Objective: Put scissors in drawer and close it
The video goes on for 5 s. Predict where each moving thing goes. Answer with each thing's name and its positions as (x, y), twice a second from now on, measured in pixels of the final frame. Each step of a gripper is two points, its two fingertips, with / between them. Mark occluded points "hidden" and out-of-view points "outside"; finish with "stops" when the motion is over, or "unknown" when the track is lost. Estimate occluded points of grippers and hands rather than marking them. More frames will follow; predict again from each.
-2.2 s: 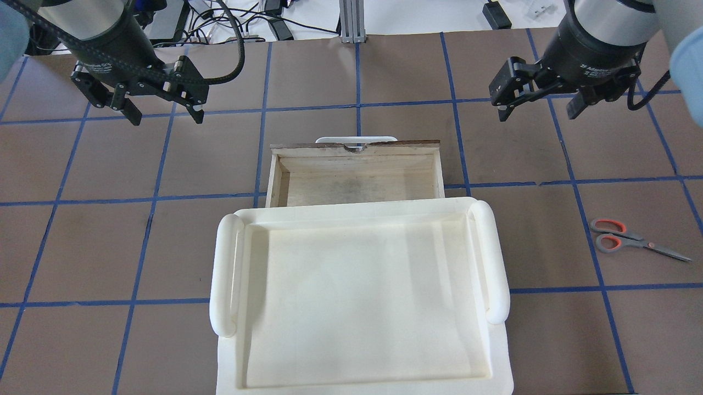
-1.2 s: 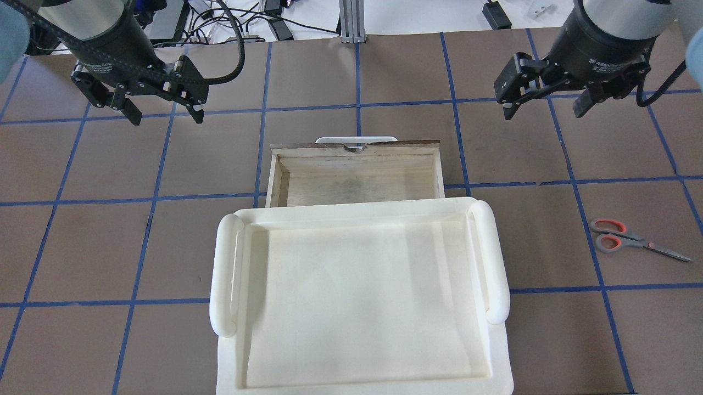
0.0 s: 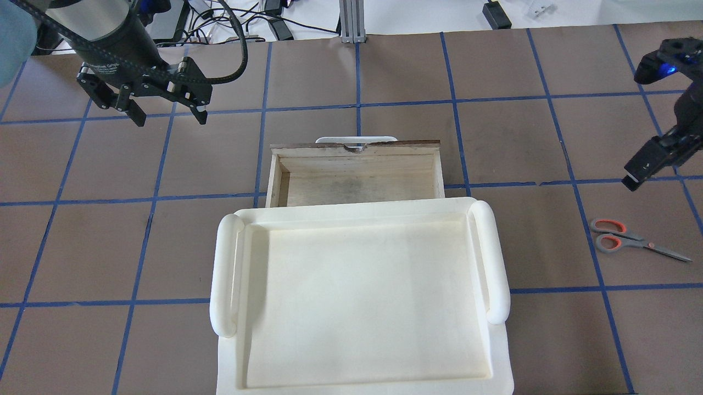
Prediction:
scissors with orange-grey handles: (635, 240) (635, 240) (635, 240) (635, 242) (636, 245) (636, 246) (639, 240) (644, 205) (602, 168) (495, 140) (413, 153)
robot's left gripper: (148, 122)/(204, 120) (149, 122)/(205, 120) (145, 119)/(202, 118) (142, 116)/(199, 114) (142, 107)/(199, 105) (144, 105)/(201, 104) (145, 109)/(202, 107) (146, 110)/(202, 108) (146, 111)/(202, 109) (147, 118)/(203, 116) (143, 124)/(199, 122)
robot's right gripper: (655, 193)/(699, 167) (666, 237)/(687, 202) (662, 255)/(669, 220) (661, 262)/(662, 228) (664, 259)/(664, 233) (666, 253)/(666, 238) (669, 247)/(669, 234) (679, 209)/(677, 196) (641, 151)/(638, 137) (518, 143)/(519, 129) (416, 160)/(420, 147)

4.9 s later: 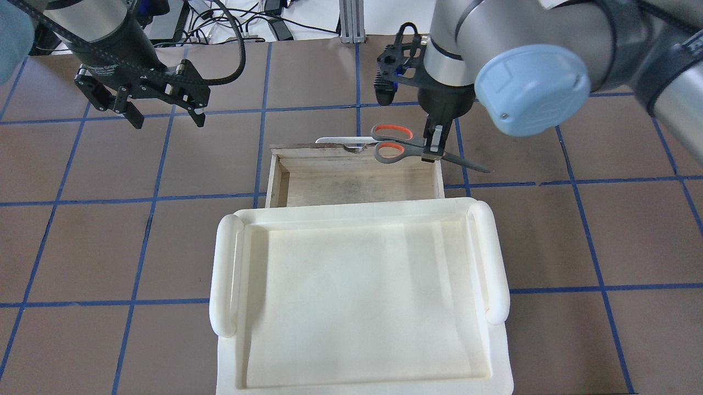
scissors with orange-grey handles: (423, 150) (360, 170) (342, 190) (342, 201) stops
robot's left gripper: (144, 124)/(200, 122) (140, 124)/(197, 123) (143, 122)/(200, 121) (148, 120)/(204, 119) (152, 118)/(208, 117) (184, 105)/(238, 107) (245, 95)/(294, 95) (291, 93)/(335, 91) (312, 108)/(353, 105) (315, 120)/(355, 118) (315, 133)/(355, 131)
robot's right gripper: (430, 157)/(433, 143) (367, 176)/(370, 162) (358, 192)/(360, 178) (357, 199)/(360, 182) (368, 186)/(377, 144) (446, 143)/(473, 99) (486, 129)/(542, 100) (485, 113)/(554, 106) (483, 101)/(553, 100) stops

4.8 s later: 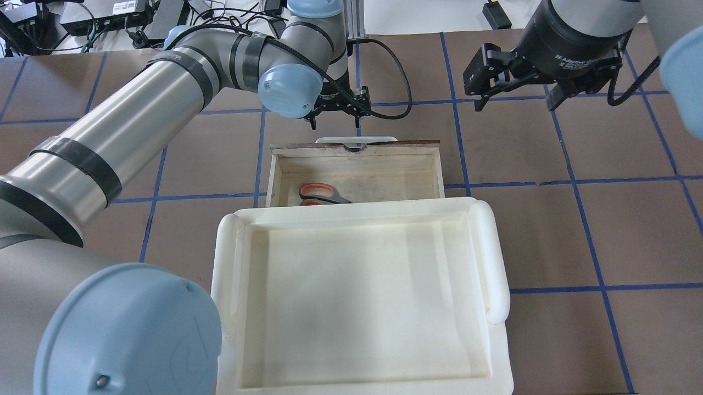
scissors with orange-grey handles: (342, 202) (342, 202) (341, 207) (338, 217) hidden hidden hidden hidden hidden hidden hidden
wooden drawer with white handle: (356, 182) (356, 182) (355, 186) (354, 196) (352, 209) (351, 221) (351, 223) (351, 224) (351, 224) (351, 224) (352, 237)
robot's left gripper: (316, 129)/(355, 128) (313, 137)/(353, 135) (311, 144)/(352, 141) (309, 155)/(351, 152) (304, 166)/(347, 164) (300, 176)/(345, 174) (293, 191)/(339, 190) (291, 172)/(337, 169) (300, 160)/(343, 157) (303, 178)/(347, 176) (297, 194)/(343, 193)
robot's right gripper: (483, 104)/(553, 103) (484, 105)/(553, 104) (484, 105)/(554, 104) (487, 108)/(557, 107) (489, 110)/(558, 108) (487, 113)/(556, 111) (491, 112)/(561, 109) (508, 112)/(581, 106) (499, 114)/(570, 110) (480, 114)/(548, 114) (481, 115)/(550, 114)

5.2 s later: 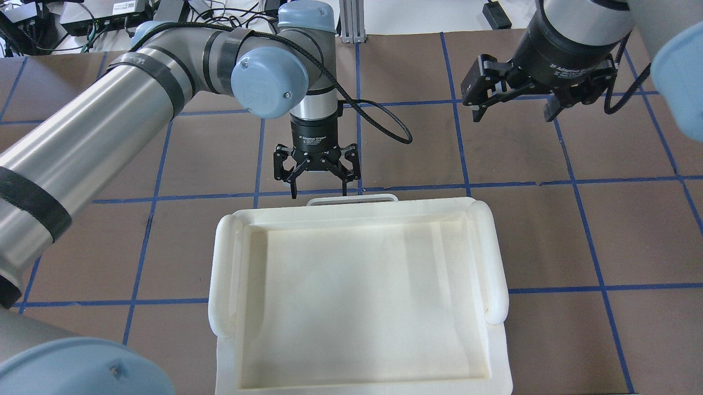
robot's left gripper: (293, 201)/(340, 201) (290, 214)/(337, 216) (284, 192)/(333, 192) (252, 141)/(303, 138) (207, 107)/(263, 107) (164, 105)/(224, 105) (160, 115)/(220, 118) stops
robot's right gripper: (481, 115)/(550, 114) (481, 114)/(550, 113) (483, 121)/(553, 119) (482, 122)/(552, 121) (483, 126)/(554, 125) (483, 127)/(555, 126) (484, 130)/(555, 128) (483, 132)/(555, 130) stops

